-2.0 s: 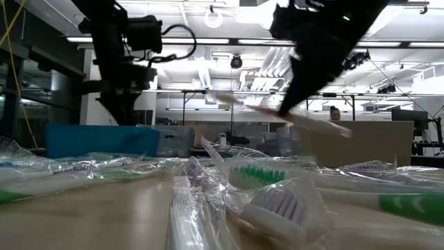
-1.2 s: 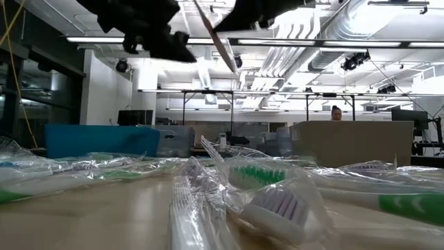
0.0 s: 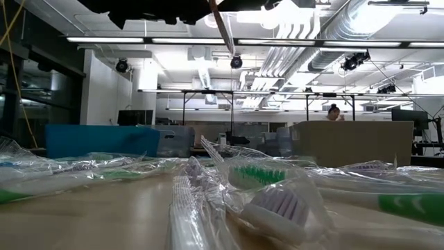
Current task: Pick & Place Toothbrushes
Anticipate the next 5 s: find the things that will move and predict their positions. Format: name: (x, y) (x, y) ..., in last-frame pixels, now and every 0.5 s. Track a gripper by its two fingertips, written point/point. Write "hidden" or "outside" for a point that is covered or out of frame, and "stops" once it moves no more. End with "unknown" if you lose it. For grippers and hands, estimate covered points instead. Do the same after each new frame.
wrapped red toothbrush: (217, 17) (216, 22) (215, 23) (184, 50) (153, 78) (121, 106) (119, 107) (115, 109) (110, 113) (118, 135) (118, 135)
robot's left gripper: (216, 8)/(207, 3) outside (213, 3)/(212, 3) (188, 36)/(188, 36) (140, 91)/(140, 91) (130, 104)/(130, 104) (126, 105)/(126, 106) (120, 107)/(119, 108) (118, 113)/(115, 114) (127, 117)/(117, 120) (131, 116)/(122, 119)
robot's right gripper: (220, 9)/(220, 9) (218, 13)/(218, 13) (218, 14)/(218, 14) (243, 3)/(244, 4) (266, 29)/(271, 32) (281, 42)/(284, 43) (281, 48)/(284, 48) (276, 53)/(276, 55) (280, 54)/(279, 57) (293, 56)/(292, 63) (333, 56)/(335, 66)

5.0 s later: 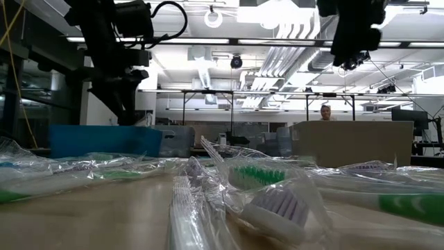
wrapped white toothbrush: (438, 174) (438, 174) (438, 174) (438, 174) (438, 174) (440, 174) (416, 150) (358, 114) (253, 90) (227, 74) (220, 56)
robot's left gripper: (131, 116)/(122, 119) (132, 116)/(123, 118) (134, 115)/(125, 118) (137, 114)/(128, 117) (137, 114)/(127, 117) (138, 114)/(128, 117) (144, 111)/(135, 115) (159, 103)/(152, 107) (174, 92)/(168, 96) (200, 85)/(197, 87) (211, 71)/(208, 70)
robot's right gripper: (333, 56)/(335, 66) (365, 58)/(369, 70) (413, 100)/(419, 110) (414, 119)/(426, 134) outside outside (408, 149)/(409, 149) (309, 90)/(309, 90) (230, 69)/(230, 69) (219, 54)/(219, 54) (216, 31)/(216, 31)

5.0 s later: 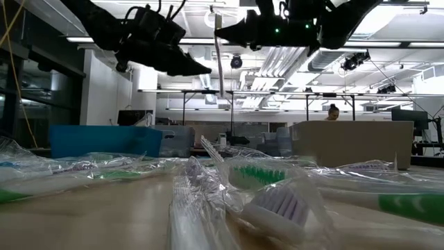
wrapped white toothbrush: (220, 56) (216, 46) (214, 40) (215, 43) (209, 48) (184, 63) (154, 85) (123, 107) (110, 121) (107, 129) (105, 135)
robot's left gripper: (211, 71)/(208, 70) (217, 59)/(213, 58) (219, 55)/(215, 54) (217, 55)/(217, 55) (207, 65)/(207, 65) (163, 82)/(163, 82) (117, 105)/(117, 105) (107, 109)/(107, 109) (97, 125)/(97, 125) (104, 124)/(93, 125) (109, 119)/(102, 120)
robot's right gripper: (216, 31)/(216, 31) (213, 20)/(213, 20) (211, 12)/(211, 12) (210, 16)/(211, 16) (219, 14)/(222, 22) (245, 27)/(248, 35) (250, 34)/(254, 42) (251, 35)/(254, 44) (253, 37)/(256, 45) (255, 37)/(258, 45) (267, 43)/(270, 54)

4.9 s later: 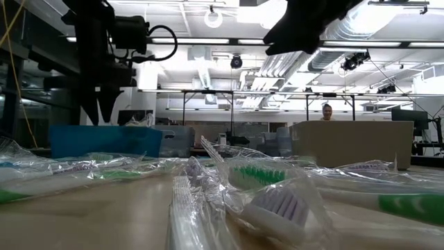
robot's left gripper: (105, 122)/(96, 124) (118, 101)/(118, 102) (121, 96)/(121, 96) (129, 84)/(129, 84) (126, 79)/(125, 79) (118, 69)/(118, 69) (110, 42)/(110, 42) (101, 42)/(100, 42) (103, 53)/(103, 53) (103, 56)/(103, 56) (102, 58)/(102, 58)
robot's right gripper: (265, 43)/(267, 53) (283, 39)/(283, 52) (303, 52)/(301, 65) (312, 54)/(306, 64) (296, 98)/(290, 99) (283, 129)/(281, 127) (283, 133)/(283, 136) (277, 133)/(274, 132) (277, 133)/(274, 132) (276, 160)/(271, 156) (272, 168)/(270, 163)

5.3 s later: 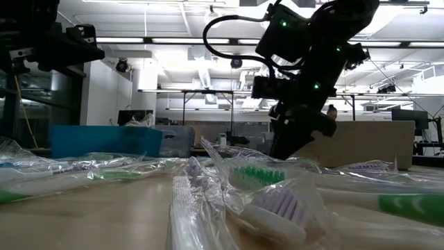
wrapped green toothbrush: (271, 162) (257, 149) (244, 102) (230, 66) (227, 48) (227, 29) (218, 45) (209, 61) (199, 81) (191, 97) (166, 117)
robot's left gripper: (103, 57)/(102, 57) (110, 63)/(110, 63) (125, 52)/(118, 57) (153, 47)/(149, 51) (182, 35)/(179, 33) (212, 9)/(208, 4) outside (215, 11)/(215, 11) (201, 71)/(201, 71) (196, 90)/(196, 90) (178, 109)/(178, 110)
robot's right gripper: (271, 165)/(270, 165) (269, 141)/(269, 141) (264, 82)/(264, 82) (236, 65)/(236, 65) (231, 26)/(231, 26) (229, 22)/(229, 22) (229, 26)/(229, 26) (230, 31)/(230, 31) (247, 36)/(252, 39) (256, 51)/(263, 55) (257, 54)/(263, 58)

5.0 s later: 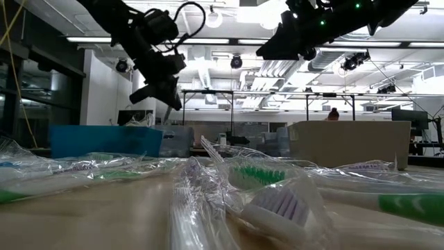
wrapped green toothbrush: (166, 117) (169, 138) (171, 141) stops
wrapped grey toothbrush: (251, 156) (251, 156) (251, 156) (251, 156) (251, 156) (251, 156) (245, 152) (242, 111) (243, 63) (226, 47) (214, 42)
robot's left gripper: (178, 109)/(178, 110) (180, 117)/(172, 123) (176, 94)/(170, 101) (174, 90)/(168, 95) (166, 98)/(160, 103) (165, 98)/(160, 104) (165, 99)/(160, 104) (167, 96)/(163, 100) (184, 74)/(181, 77) (204, 45)/(202, 43) (206, 30)/(204, 28)
robot's right gripper: (257, 54)/(263, 58) (257, 54)/(263, 58) (257, 58)/(261, 63) (246, 96)/(246, 97) (254, 141)/(251, 142) (256, 163)/(254, 161) (248, 160)/(248, 160) (248, 109)/(249, 109) (247, 69)/(247, 69) (230, 45)/(230, 45) (210, 45)/(210, 45)

